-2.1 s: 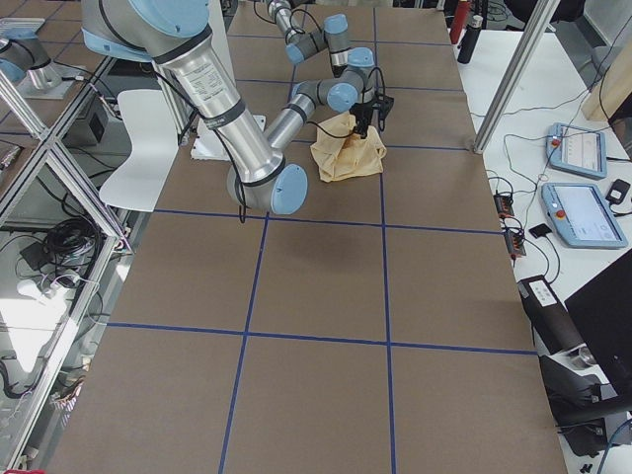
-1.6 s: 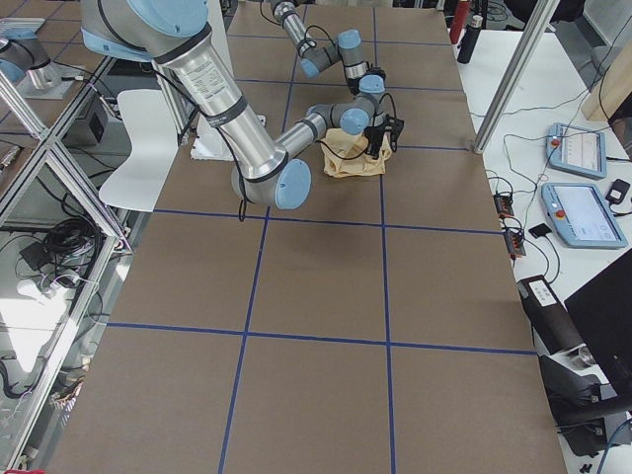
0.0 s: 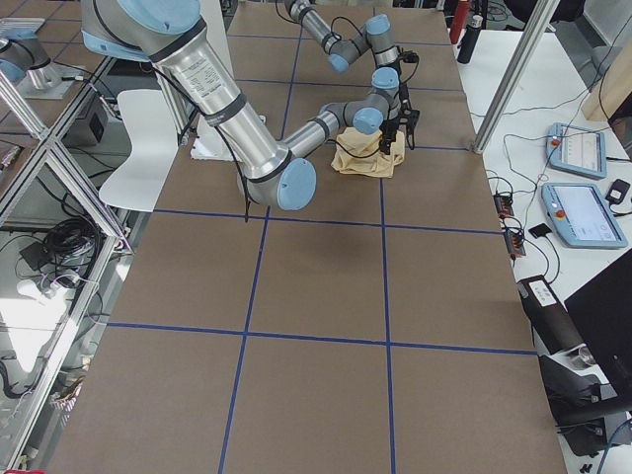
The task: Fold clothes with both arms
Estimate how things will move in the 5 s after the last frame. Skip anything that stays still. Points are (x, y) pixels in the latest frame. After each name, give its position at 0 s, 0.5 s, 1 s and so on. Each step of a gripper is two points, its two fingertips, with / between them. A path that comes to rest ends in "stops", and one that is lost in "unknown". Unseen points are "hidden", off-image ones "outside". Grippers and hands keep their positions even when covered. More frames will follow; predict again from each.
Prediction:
robot's left gripper: (396, 110)/(402, 112) (391, 91)/(400, 95) (383, 81)/(390, 85) (381, 81)/(388, 84) (381, 81)/(388, 85) (380, 81)/(388, 85) (380, 82)/(388, 85) (381, 82)/(388, 86) (381, 83)/(388, 86) (381, 83)/(388, 86) (380, 77)/(386, 81)
robot's right gripper: (391, 146)/(387, 155) (385, 120)/(378, 139) (353, 119)/(354, 136) (344, 125)/(350, 137) (342, 135)/(347, 143) (344, 139)/(344, 140) (347, 135)/(347, 136) (372, 135)/(372, 136) (386, 146)/(387, 147) (391, 149)/(396, 158) (399, 147)/(406, 163)

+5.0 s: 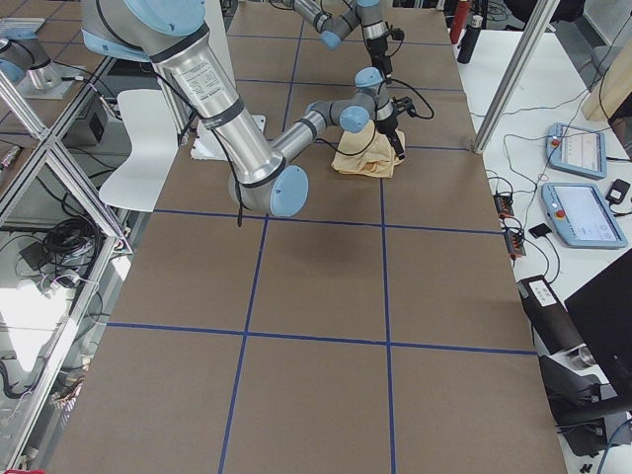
robot's left gripper: (380, 78)/(386, 81) (375, 56)/(375, 61) (386, 16)/(381, 26) outside/(380, 0) outside outside outside stops
robot's right gripper: (399, 147)/(406, 162) (414, 170)/(424, 189) (405, 218)/(419, 241) (389, 267)/(407, 296) (375, 304)/(390, 337) (368, 312)/(380, 347) (359, 310)/(367, 345) (361, 309)/(364, 344) (357, 305)/(359, 341) stops

